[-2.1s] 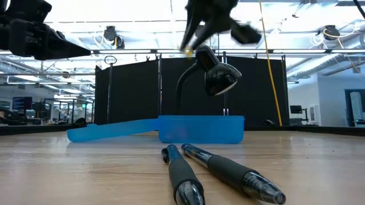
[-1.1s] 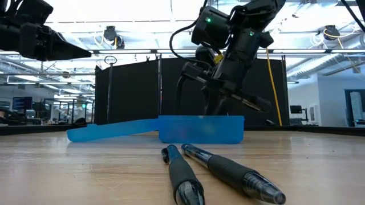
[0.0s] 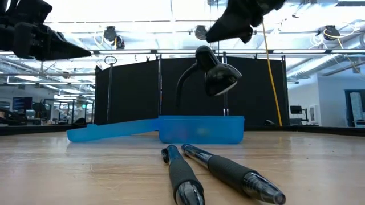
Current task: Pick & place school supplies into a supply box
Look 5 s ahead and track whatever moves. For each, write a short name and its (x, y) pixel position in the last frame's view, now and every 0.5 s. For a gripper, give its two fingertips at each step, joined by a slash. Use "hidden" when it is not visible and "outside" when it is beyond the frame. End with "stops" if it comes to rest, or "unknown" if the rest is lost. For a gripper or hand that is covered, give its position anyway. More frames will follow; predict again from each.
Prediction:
black pen: (182, 174) (182, 174) (182, 174) (182, 174) (182, 174) (182, 174) (182, 174) (182, 174) (180, 174) (172, 175) (110, 172)
robot's left gripper: (92, 54)/(91, 54) (69, 28)/(65, 25) outside outside outside (172, 44)/(172, 43) (140, 80)/(145, 78) (136, 98)/(182, 83) (139, 135)/(186, 126) (109, 193)/(156, 191) outside
robot's right gripper: (205, 36)/(206, 39) (229, 45)/(229, 45) (256, 70)/(256, 70) (301, 38)/(301, 38) (315, 24)/(315, 24) (315, 35)/(315, 35) (316, 39)/(316, 39) (316, 43)/(316, 43) stops

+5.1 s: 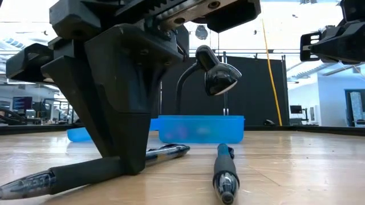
yellow marker: (202, 132) (202, 132) (202, 132) (202, 132) (202, 132) (202, 132) (207, 132) (215, 133) (219, 134) stops
black pen: (95, 171) (142, 136) (174, 28) hidden (144, 15) (168, 41) (186, 85) (186, 98) (186, 100) (186, 112) (187, 126)
robot's left gripper: outside (142, 129)/(145, 129) (180, 29)/(182, 28) outside outside (175, 34)/(175, 33) (194, 84)/(194, 84) (190, 89)/(190, 89) (188, 91)/(188, 91) (202, 54)/(202, 54) outside

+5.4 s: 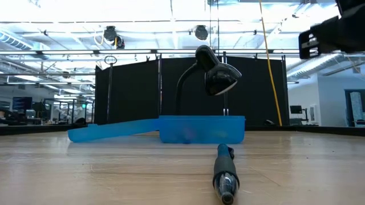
black pen: (226, 173) (226, 173) (226, 173) (226, 173) (226, 173) (226, 173) (226, 173) (235, 172) (281, 165) (321, 158) (324, 156)
robot's left gripper: outside outside (97, 43)/(97, 43) (100, 47)/(99, 47) (98, 68)/(98, 69) (97, 73)/(96, 74) (97, 74)/(96, 75) (96, 77)/(95, 77) stops
robot's right gripper: (315, 22)/(315, 22) (308, 2)/(308, 2) outside outside (185, 8)/(185, 8) (175, 72)/(192, 84) (207, 110)/(245, 126) (251, 192)/(295, 201) (349, 201)/outside (343, 193)/(345, 188) (274, 140)/(289, 140)

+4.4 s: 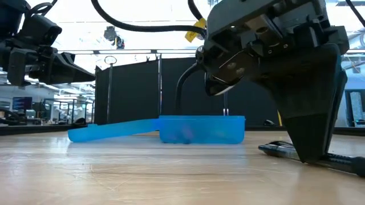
black pen: (321, 158) (324, 156) (323, 155) (323, 155) (323, 155) (298, 134) (234, 48) (209, 47) (203, 88) (217, 122) (222, 129)
robot's right gripper: (345, 193)/(347, 188) (283, 150)/(296, 149) (298, 112)/(329, 122) outside outside outside (225, 33)/(228, 36) (196, 54)/(199, 55) (199, 92)/(202, 93) (212, 128)/(215, 129) (220, 136)/(222, 137)

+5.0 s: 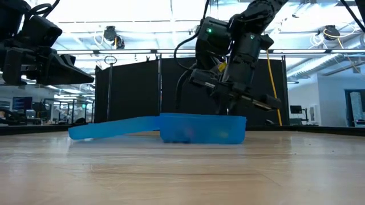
yellow marker: (223, 135) (220, 134) (220, 134) (230, 136) stops
black pen: (185, 137) (194, 138) (194, 138) (197, 138) stops
blue plastic supply box with hinged lid: (167, 128) (173, 130) (176, 130) (179, 130) stops
robot's left gripper: (94, 78)/(93, 79) (93, 81)/(91, 81) (93, 80)/(92, 80) (96, 71)/(95, 71) (91, 74)/(91, 74) (109, 18)/(109, 18) (105, 33)/(105, 33) (91, 35)/(91, 35) (88, 39)/(88, 39) (87, 42)/(87, 42) (89, 48)/(88, 47)
robot's right gripper: (220, 136)/(222, 137) (204, 131)/(214, 136) (221, 122)/(230, 126) (208, 51)/(211, 57) (252, 25)/(252, 25) (270, 43)/(270, 43) (282, 50)/(282, 50) (292, 46)/(292, 46) (292, 52)/(292, 52) (296, 47)/(296, 47) (295, 40)/(295, 40)

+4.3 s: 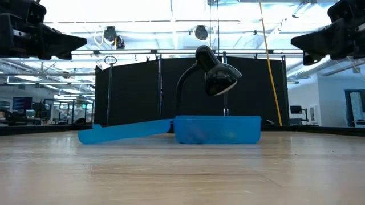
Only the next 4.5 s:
robot's left gripper: (86, 41)/(86, 41) (89, 48)/(88, 47) stops
robot's right gripper: (296, 48)/(296, 48) (295, 42)/(295, 42) (295, 38)/(295, 38) stops

